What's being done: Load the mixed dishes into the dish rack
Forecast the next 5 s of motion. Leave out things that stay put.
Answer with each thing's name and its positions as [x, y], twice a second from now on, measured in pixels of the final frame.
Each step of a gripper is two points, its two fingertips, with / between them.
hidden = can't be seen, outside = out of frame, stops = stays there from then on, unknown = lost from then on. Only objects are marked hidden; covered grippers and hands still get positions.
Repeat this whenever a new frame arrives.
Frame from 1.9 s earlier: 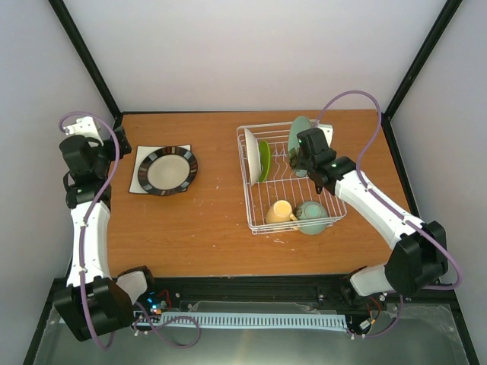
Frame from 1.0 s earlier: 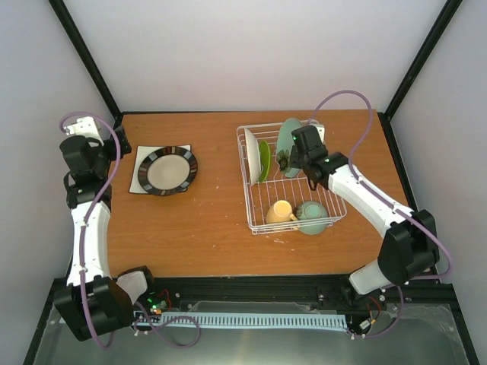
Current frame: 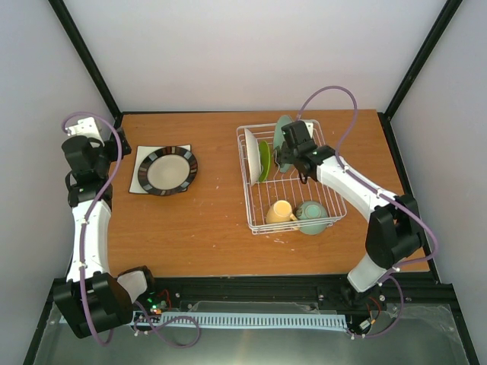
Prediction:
pale teal floral plate: [285, 144] [283, 149] [282, 154] stops
round plate with dark striped rim: [167, 171] [167, 171] [167, 171] [167, 171] [167, 171] [169, 170] [174, 170] [180, 163] [185, 145] [211, 139] [220, 138]
robot's left gripper: [90, 137]/[121, 129] [89, 138]/[121, 130] [126, 161]/[136, 153] [139, 171]/[144, 165] [133, 179]/[141, 171] [142, 181]/[150, 173] [152, 175]/[152, 174] [154, 171]/[154, 171] [154, 148]/[154, 147] [179, 132]/[180, 132] [192, 132]/[192, 132]
robot's right gripper: [293, 149]/[297, 150] [287, 159]/[300, 160] [307, 135]/[331, 139] [302, 136]/[323, 139] [299, 135]/[320, 138] [299, 135]/[321, 137] [299, 135]/[320, 137] [296, 136]/[316, 138] [268, 138]/[286, 136] [244, 151]/[254, 149] [236, 144]/[237, 144]

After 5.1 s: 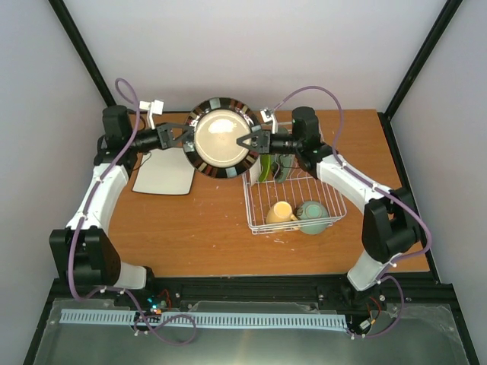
round plate with dark striped rim: [222, 138] [226, 149] [273, 130] [309, 146] [308, 151] [304, 151] stops
robot's left gripper: [193, 129]/[193, 129] [180, 116]/[198, 116] [124, 115]/[156, 114] [127, 121]/[160, 120] [126, 122]/[158, 120] [129, 124]/[161, 123] [123, 140]/[145, 134] [131, 155]/[144, 146] [133, 161]/[146, 152] [138, 159]/[146, 153] [146, 160]/[151, 155]
robot's right gripper: [237, 143]/[237, 143] [237, 155]/[239, 155] [315, 119]/[318, 120] [327, 152]/[331, 153] [318, 153]/[321, 154] [306, 155]/[311, 156] [304, 146]/[322, 148] [333, 150]/[354, 155] [326, 153]/[347, 157] [324, 147]/[344, 151] [320, 148]/[340, 151]

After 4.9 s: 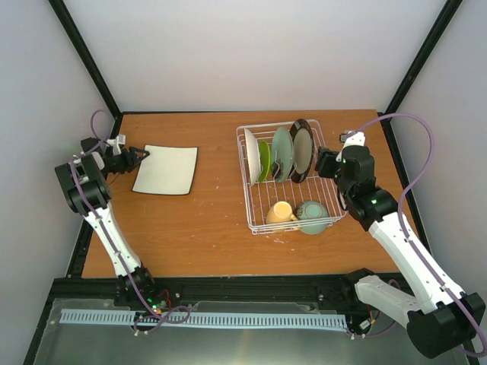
white square plate: [166, 170] [169, 171] [172, 170] [173, 167] [173, 162] [172, 149] [173, 146] [175, 148] [177, 151] [187, 147] [244, 134]
robot's left gripper: [145, 160]/[150, 154] [150, 160]/[151, 159] [152, 160]/[153, 159] [150, 150]/[150, 150] [152, 146]/[152, 146] [143, 118]/[143, 118] [146, 121]/[146, 121] [148, 129]/[148, 129] [156, 128]/[157, 128] [120, 101]/[140, 98] [96, 112]/[124, 107]
robot's right gripper: [321, 148]/[341, 151] [320, 146]/[340, 149] [315, 146]/[334, 148] [301, 145]/[317, 144] [249, 157]/[262, 150] [222, 166]/[234, 158] [197, 164]/[207, 156] [193, 157]/[195, 155] [191, 168]/[194, 165] [198, 170]/[201, 167] [258, 127]/[266, 123]

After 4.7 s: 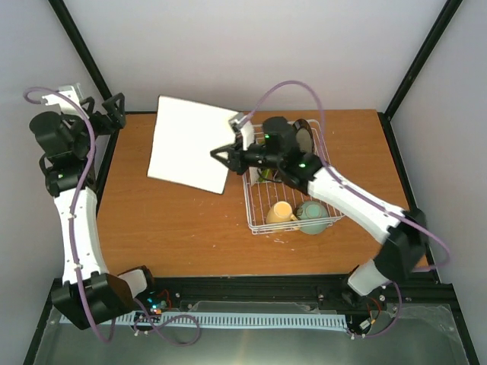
white square plate: [192, 144] [289, 126] [362, 116] [365, 128] [347, 138] [339, 139] [330, 140] [323, 137] stops
robot's left gripper: [92, 99]/[122, 96] [103, 122]/[129, 116] [111, 125]/[136, 119] [114, 129]/[138, 124] [115, 134]/[138, 127] stops
robot's right gripper: [212, 152]/[216, 148] [306, 132]/[315, 130] [363, 135]/[373, 138] [360, 144]/[367, 147] [340, 153]/[347, 155] [340, 151]/[347, 152] [329, 150]/[337, 150] [322, 148]/[329, 147] stops

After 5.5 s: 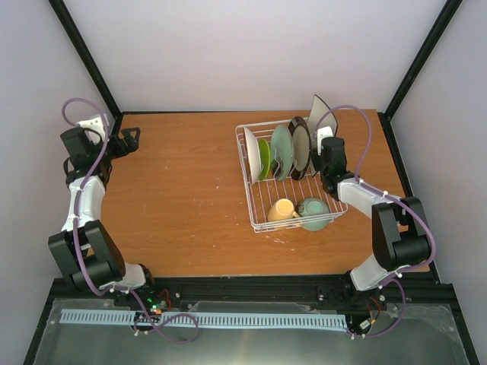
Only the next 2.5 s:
white square plate: [322, 136] [322, 138] [323, 142] [325, 146] stops
robot's left gripper: [117, 136]/[138, 130] [117, 137]/[139, 130] [118, 136]/[140, 130] [120, 137]/[141, 131] [119, 134]/[140, 128] [149, 134]/[168, 137]
robot's right gripper: [322, 147]/[333, 144] [322, 151]/[334, 148] [324, 158]/[337, 156] [331, 166]/[346, 166] [351, 161]/[374, 166] [373, 135]/[411, 146]

